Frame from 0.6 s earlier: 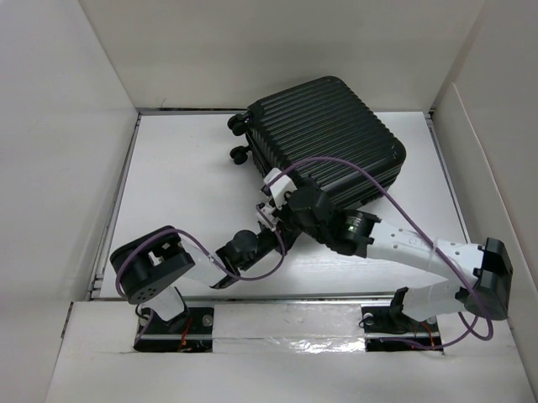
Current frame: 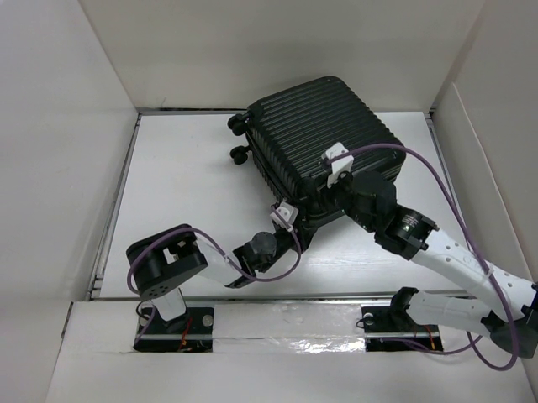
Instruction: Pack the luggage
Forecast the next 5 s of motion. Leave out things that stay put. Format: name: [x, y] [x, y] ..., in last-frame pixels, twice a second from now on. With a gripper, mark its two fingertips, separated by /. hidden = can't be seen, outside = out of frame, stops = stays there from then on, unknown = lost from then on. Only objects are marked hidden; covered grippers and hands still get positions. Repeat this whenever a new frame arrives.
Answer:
black ribbed wheeled suitcase: [322, 149] [321, 148] [321, 146] [321, 146] [324, 144] [324, 143] [319, 142] [315, 142] stops
robot's left gripper: [309, 220]/[316, 225] [305, 213]/[308, 214] [287, 212]/[290, 213] [294, 217]/[298, 218] [300, 209]/[307, 212] [300, 207]/[302, 208] [285, 202]/[288, 203] [271, 199]/[273, 199] [264, 196]/[266, 196] stops
robot's right gripper: [308, 185]/[316, 179] [312, 191]/[317, 187] [289, 199]/[303, 178] [293, 199]/[304, 180] [300, 194]/[312, 178] [302, 194]/[309, 186] [295, 195]/[305, 175] [273, 185]/[278, 160] [260, 196]/[259, 171] [260, 198]/[259, 178] [259, 192]/[259, 178]

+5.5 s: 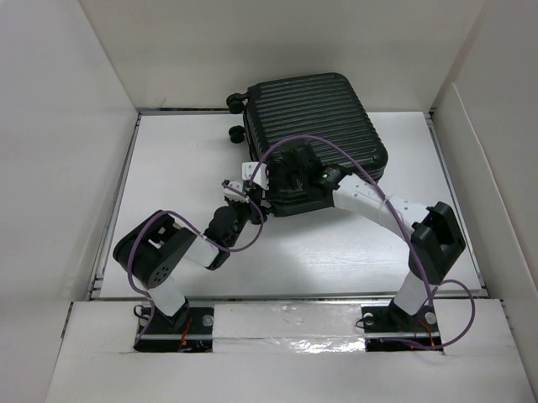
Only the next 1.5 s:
black ribbed wheeled suitcase: [311, 144] [304, 153] [280, 176] [274, 180]
robot's left gripper: [257, 192]/[259, 192] [210, 196]/[235, 191] [174, 190]/[190, 181] [196, 195]/[220, 187]
robot's right gripper: [259, 195]/[258, 180] [250, 201]/[250, 186] [225, 251]/[225, 218] [326, 171]/[358, 154]

